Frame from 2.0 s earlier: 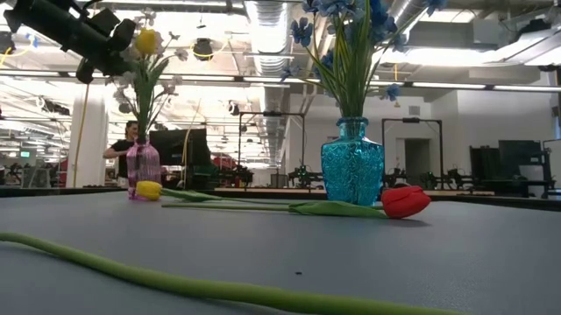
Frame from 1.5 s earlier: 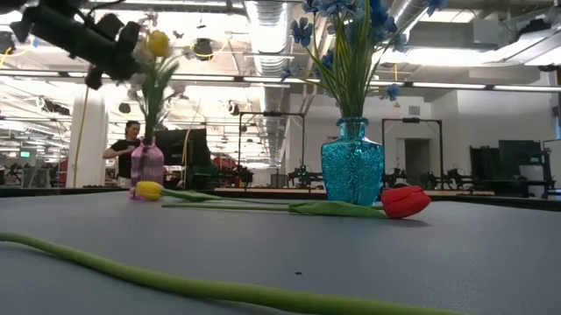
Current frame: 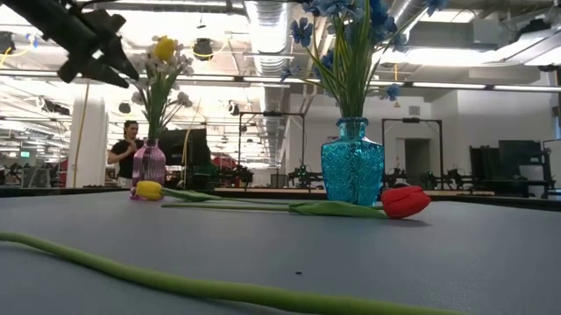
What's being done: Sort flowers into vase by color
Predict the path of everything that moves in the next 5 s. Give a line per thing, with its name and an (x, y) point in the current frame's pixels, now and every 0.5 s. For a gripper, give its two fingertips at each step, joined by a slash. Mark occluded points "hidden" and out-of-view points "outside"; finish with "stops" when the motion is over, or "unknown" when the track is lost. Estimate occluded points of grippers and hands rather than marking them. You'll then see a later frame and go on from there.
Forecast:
yellow tulip: (198, 195) (198, 195) (198, 195) (198, 195) (198, 195) (199, 195) (207, 186) (230, 182) (248, 196) stops
robot's left gripper: (129, 86)/(138, 79) (116, 55)/(120, 39) (99, 44)/(103, 27) (97, 44)/(101, 26) (97, 43)/(101, 25) (97, 44)/(101, 25) (102, 27)/(102, 5) outside outside outside outside
robot's right gripper: outside (236, 30)/(245, 51) (222, 115)/(235, 129) (227, 149)/(242, 160) (263, 186)/(277, 188) (264, 205)/(276, 203) (268, 193)/(269, 193) (287, 104)/(287, 104) (265, 114)/(268, 115) (283, 169)/(290, 172) (305, 202)/(318, 202)

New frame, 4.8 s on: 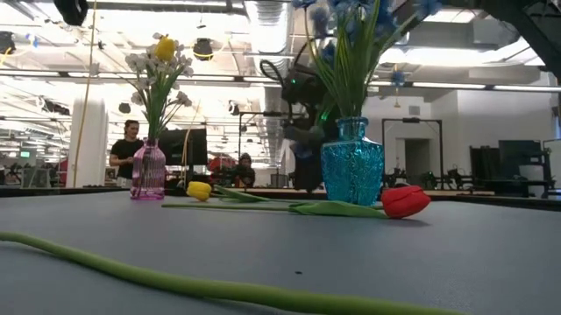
yellow tulip: (248, 196) (253, 195) (257, 195) (262, 184) (265, 131) (267, 100) hidden hidden hidden hidden hidden
robot's left gripper: outside outside outside (120, 5)/outside (132, 39)/(127, 18) (164, 41)/(158, 20) outside outside outside outside outside
robot's right gripper: (295, 188)/(308, 191) (304, 206)/(318, 206) (318, 221)/(320, 221) (315, 179)/(315, 179) (310, 123)/(310, 123) (300, 52)/(300, 52) outside outside outside outside outside

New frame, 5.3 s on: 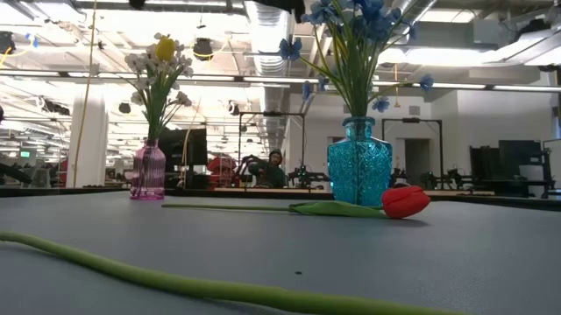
yellow tulip: hidden (119, 5) (117, 40) (128, 40) (132, 47) (135, 51) (137, 53) (139, 57) (143, 66) (147, 77) (150, 88)
robot's left gripper: outside (131, 19)/(131, 18) (122, 52)/(122, 52) (136, 54)/(136, 54) (140, 62)/(140, 62) (144, 69)/(144, 69) (143, 70)/(143, 70) (147, 81)/(147, 81) (141, 92)/(141, 92) (145, 107)/(145, 107) (159, 109)/(159, 109)
robot's right gripper: outside outside/(251, 2) outside/(253, 8) stops

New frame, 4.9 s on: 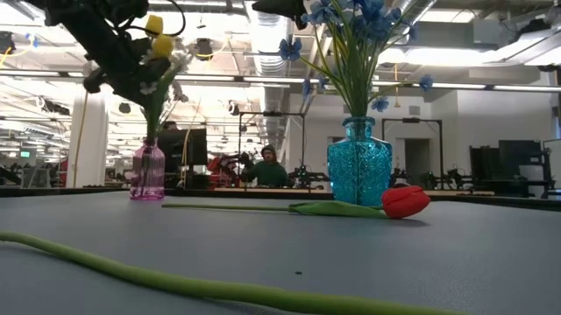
yellow tulip: (151, 86) (147, 95) (149, 101) (147, 101) (146, 100) (153, 104) stops
robot's left gripper: (153, 111)/(153, 111) (154, 125)/(154, 125) (154, 132)/(154, 132) (152, 135)/(155, 133) (139, 124)/(146, 122) (147, 117)/(151, 115) (127, 101)/(132, 99) (114, 88)/(116, 80) (110, 77)/(108, 66) (177, 115)/(171, 111) (223, 204)/(218, 205)
robot's right gripper: outside/(252, 7) outside/(251, 6) outside/(251, 5) outside/(249, 0) outside outside outside outside outside outside outside

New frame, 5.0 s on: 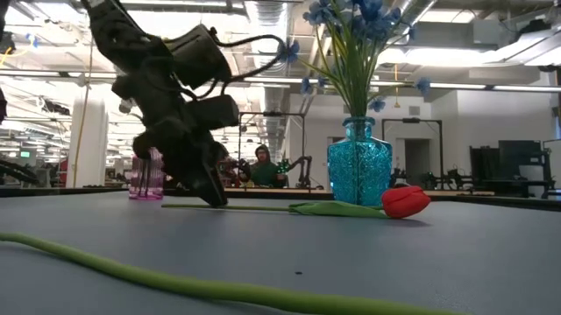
red tulip: (321, 207) (321, 207) (303, 166) hidden hidden hidden hidden hidden hidden hidden hidden
robot's left gripper: (223, 204)/(218, 205) (215, 218)/(208, 220) (199, 183)/(199, 183) outside outside outside outside outside outside outside outside

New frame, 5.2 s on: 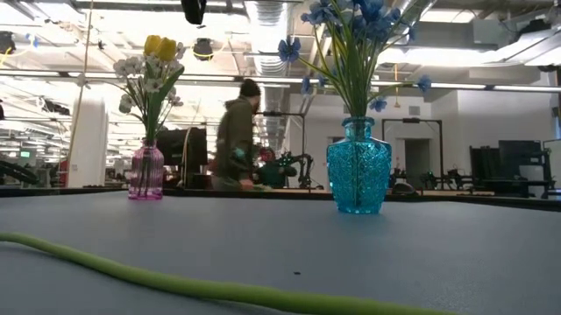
red tulip: hidden (427, 4) (426, 13) (424, 21) (413, 30) (384, 37) (362, 53) (357, 75) (357, 79) (356, 83) (355, 86)
robot's left gripper: outside outside outside outside outside outside outside outside outside outside (239, 1)/outside
robot's right gripper: outside outside (419, 19)/(419, 19) (416, 34)/(416, 35) (404, 45)/(405, 46) (374, 57)/(375, 57) (361, 69)/(362, 70) (358, 93)/(359, 94) (354, 99)/(360, 104) (354, 79)/(367, 91) (379, 64)/(389, 79)

